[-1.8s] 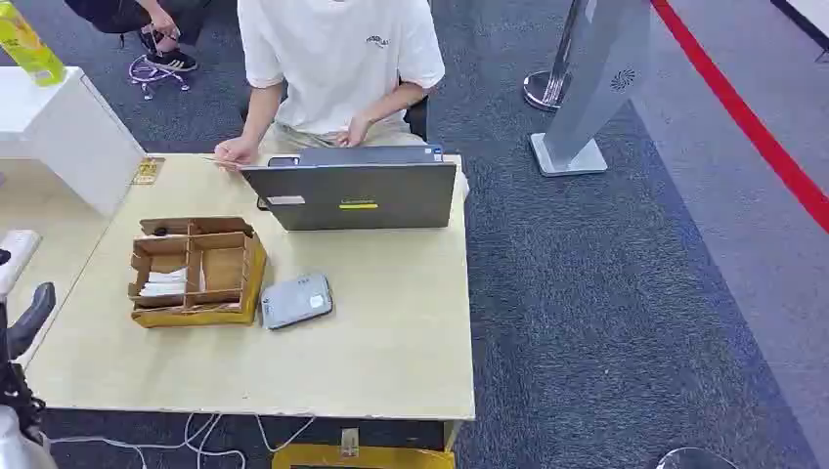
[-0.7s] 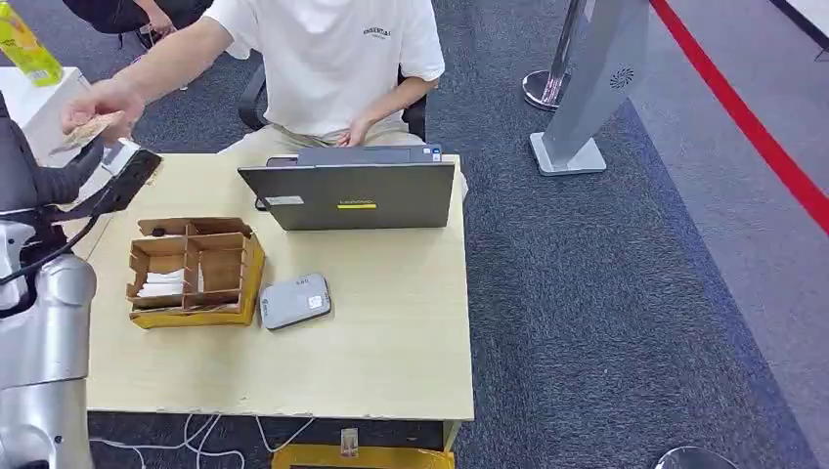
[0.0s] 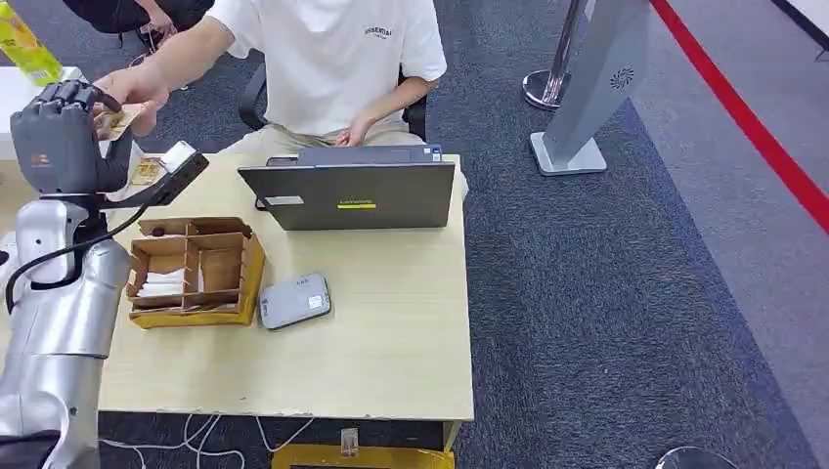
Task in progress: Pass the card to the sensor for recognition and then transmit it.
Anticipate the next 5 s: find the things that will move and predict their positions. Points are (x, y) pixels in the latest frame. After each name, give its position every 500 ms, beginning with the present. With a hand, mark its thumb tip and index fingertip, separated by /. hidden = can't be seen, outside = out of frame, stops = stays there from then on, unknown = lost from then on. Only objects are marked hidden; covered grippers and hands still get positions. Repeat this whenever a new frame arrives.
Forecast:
small printed card: (119, 122) (134, 127) (158, 148) (237, 242) (268, 287) (267, 294) (278, 306) (283, 306) (269, 262) (181, 148) (85, 80)
robot hand: (127, 131)/(118, 106) (140, 132)/(130, 116) (167, 148)/(158, 138) (247, 240)/(244, 227) (273, 289)/(273, 274) (271, 295)/(271, 282) (272, 312)/(273, 298) (278, 312)/(279, 298) (264, 271)/(264, 253) (177, 160)/(174, 139) (83, 91)/(76, 68)
human hand on the left: (109, 105)/(97, 115) (183, 132)/(174, 140) (244, 155)/(237, 161) (247, 158)/(240, 165) (247, 158)/(241, 165) (247, 158)/(241, 165) (247, 158)/(241, 165) (251, 160)/(243, 166) (245, 159)/(238, 166) (203, 158)/(201, 165) (128, 143)/(131, 158)

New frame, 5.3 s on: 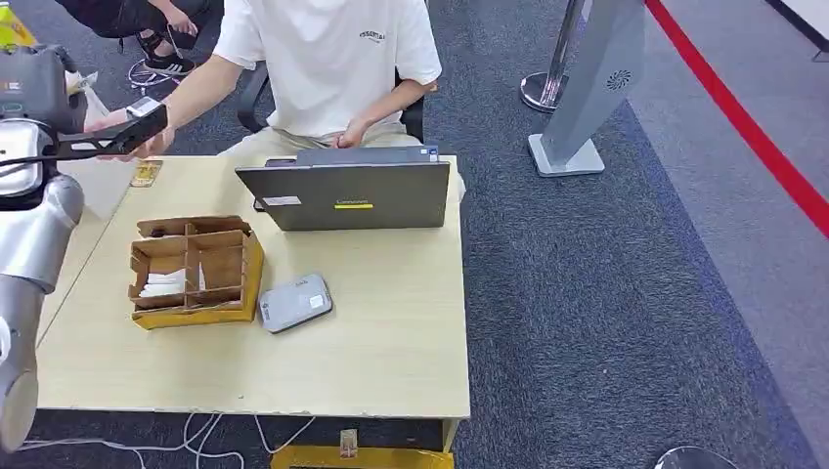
small printed card: (82, 84) (138, 155) hidden hidden (175, 185) stops
robot hand: (79, 96)/(71, 67) (101, 122)/(75, 46) (157, 165)/(131, 73) (208, 246)/(206, 160) (207, 324)/(232, 245) (199, 336)/(221, 261) (199, 343)/(216, 271) (194, 343)/(207, 270) (188, 343)/(197, 270) stops
human hand on the left: (88, 119)/(89, 141) (132, 160)/(124, 170) (166, 181)/(153, 187) (184, 191)/(163, 197) (193, 206)/(159, 212) (205, 217)/(167, 226) stops

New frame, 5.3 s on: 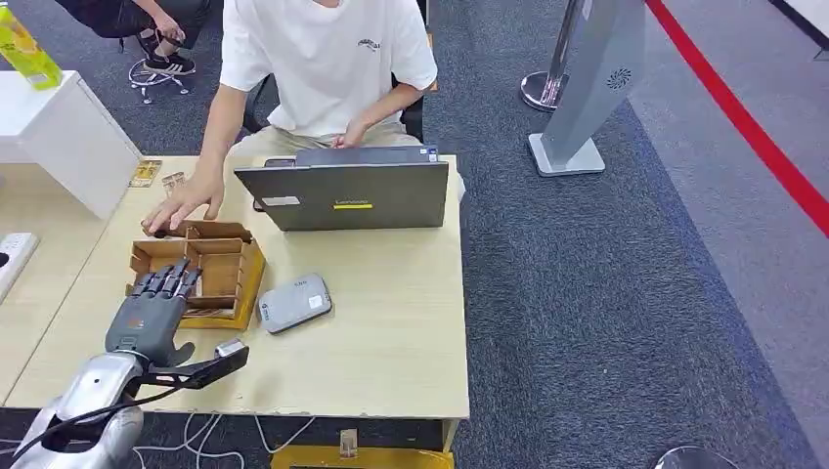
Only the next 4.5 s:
gold printed card: hidden hidden hidden hidden hidden hidden hidden (185, 210) (128, 66) (162, 77)
robot hand: (192, 346)/(198, 271) (192, 346)/(199, 271) (193, 346)/(199, 271) (196, 333)/(201, 289) (191, 309)/(191, 295) (182, 280)/(183, 266) (173, 252)/(175, 236) (162, 224)/(165, 211) (108, 78)/(101, 57) (137, 71)/(138, 38)
human hand on the left: (209, 219)/(172, 227) (209, 219)/(172, 227) (209, 219)/(172, 227) (209, 219)/(172, 227) (210, 220)/(172, 228) (211, 219)/(173, 226) (212, 217)/(174, 224) (204, 203)/(174, 210) (167, 167)/(164, 176) (180, 100)/(167, 118)
human hand on the right: (335, 141)/(342, 149) (335, 141)/(342, 149) (334, 141)/(342, 149) (330, 128)/(329, 139) (461, 192)/(465, 202) outside outside outside outside outside

